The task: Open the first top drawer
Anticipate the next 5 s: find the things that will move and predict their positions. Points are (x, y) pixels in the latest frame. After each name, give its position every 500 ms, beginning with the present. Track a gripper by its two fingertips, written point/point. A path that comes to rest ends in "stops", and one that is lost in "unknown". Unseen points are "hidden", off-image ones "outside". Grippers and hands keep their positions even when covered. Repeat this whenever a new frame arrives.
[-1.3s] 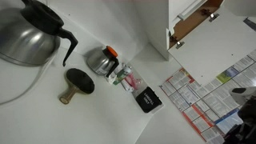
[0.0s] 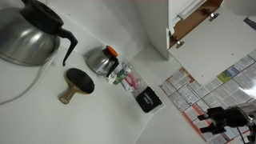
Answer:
gripper: (200, 130)/(198, 119) (186, 133)/(183, 122) (183, 130)/(182, 118) (180, 129)/(185, 118) (169, 132)/(176, 122) (155, 140)/(160, 130) (151, 139)/(156, 129) (149, 138)/(154, 129) (142, 141)/(147, 133) (138, 139)/(144, 130) (136, 133)/(142, 126)

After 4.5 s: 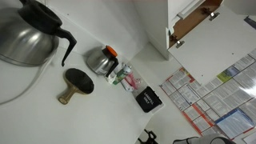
gripper: (139, 139)/(144, 131) (136, 134)/(142, 126) (136, 129)/(138, 126) (136, 128)/(137, 127) (142, 136)/(143, 135) outside/(148, 142) outside outside outside outside outside

